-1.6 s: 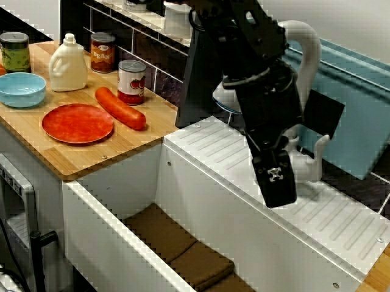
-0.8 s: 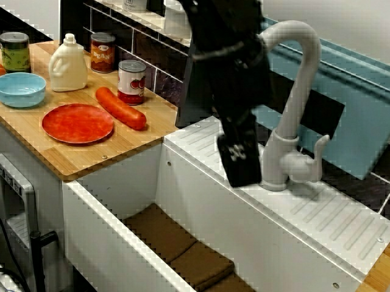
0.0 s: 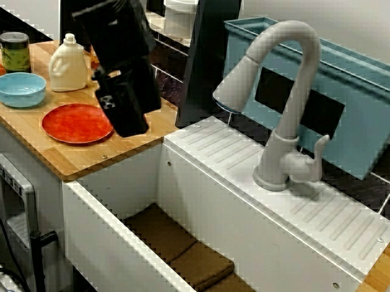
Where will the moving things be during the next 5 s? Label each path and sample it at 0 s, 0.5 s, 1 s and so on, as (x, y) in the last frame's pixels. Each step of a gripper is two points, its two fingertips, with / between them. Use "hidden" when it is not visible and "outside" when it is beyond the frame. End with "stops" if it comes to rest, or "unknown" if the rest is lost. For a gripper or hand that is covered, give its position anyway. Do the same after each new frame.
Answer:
black robot gripper: (133, 133)/(150, 109) (132, 122)/(148, 102) (131, 112)/(146, 95) (122, 101)/(140, 86) (111, 98)/(132, 85) (108, 109)/(126, 94) (112, 112)/(129, 96) (113, 112)/(130, 96) (110, 117)/(127, 101) (108, 121)/(125, 106) (111, 116)/(125, 105)

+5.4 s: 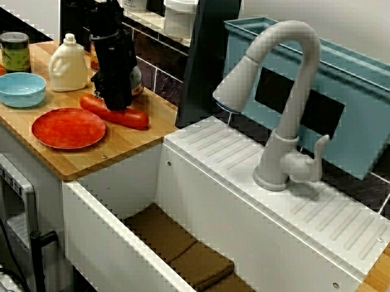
red toy sausage: (113, 113) (114, 113) (113, 113) (113, 113) (113, 113) (112, 112) (108, 111) (104, 106) (101, 102) (108, 85) (129, 86)
red plate: (69, 128) (69, 128) (69, 128) (69, 128) (71, 127) (91, 118) (113, 135) (117, 138) stops
red and white tomato can: (128, 80) (128, 80) (127, 82) (127, 85) (127, 86) (127, 86) (121, 83) (120, 82) (121, 83) (126, 86) (126, 86)
black robot gripper: (116, 109)/(124, 105) (117, 108)/(124, 104) (111, 114)/(123, 103) (108, 121)/(124, 105) (109, 125)/(125, 107) (113, 129)/(126, 110) (112, 125)/(122, 107) (108, 119)/(119, 102) (105, 114)/(116, 97) (112, 99)/(123, 83) (133, 99)/(144, 83)

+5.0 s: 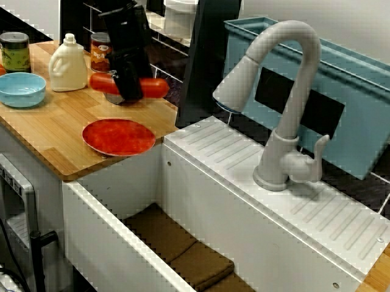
red toy sausage: (129, 86) (131, 102) (131, 113) (133, 122) (135, 132) (134, 133) stops
black robot gripper: (133, 99)/(144, 83) (135, 116)/(146, 99) (133, 124)/(145, 107) (130, 127)/(143, 110) (127, 129)/(141, 113) (121, 119)/(125, 106) (116, 109)/(108, 99) (117, 103)/(102, 94) (113, 103)/(90, 98) (111, 100)/(86, 97) (115, 100)/(90, 97)

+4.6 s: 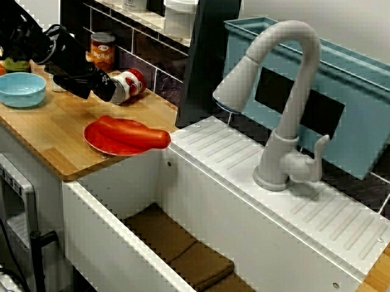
red and white tomato can: (126, 86) (126, 86) (126, 86) (126, 86) (126, 86) (126, 86) (125, 86) (122, 85) (117, 82) (107, 78) (101, 76)
black robot gripper: (110, 99)/(85, 97) (116, 100)/(91, 97) (122, 102)/(96, 97) (133, 106)/(110, 100) (147, 108)/(126, 103) (152, 98)/(141, 104) (160, 91)/(149, 103) (155, 89)/(145, 102) (144, 83)/(134, 99) (131, 69)/(122, 87) (123, 61)/(114, 79)

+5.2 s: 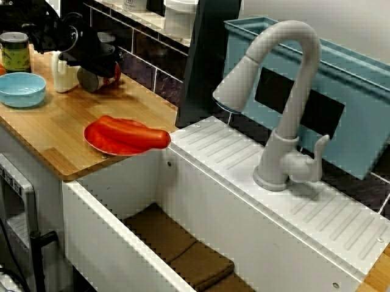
red and white tomato can: (99, 75) (93, 72) (82, 66) (79, 64) stops
cream plastic jug: (66, 66) (57, 68) (37, 72) stops
black robot gripper: (120, 58)/(111, 76) (114, 55)/(104, 72) (106, 47)/(96, 66) (105, 47)/(95, 66) (101, 55)/(90, 68) (102, 64)/(83, 69) (105, 64)/(81, 66) (100, 59)/(80, 61) (96, 57)/(79, 58) (87, 64)/(74, 63) (88, 73)/(76, 70)

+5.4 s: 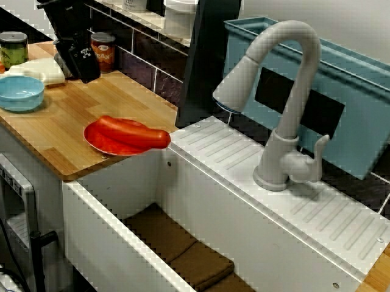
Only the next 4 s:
black robot gripper: (91, 80)/(78, 75) (81, 85)/(66, 81) (72, 88)/(56, 83) (65, 91)/(50, 85) (62, 89)/(47, 84) (60, 86)/(44, 81) (56, 86)/(41, 81) (53, 85)/(37, 80) (50, 86)/(34, 81)

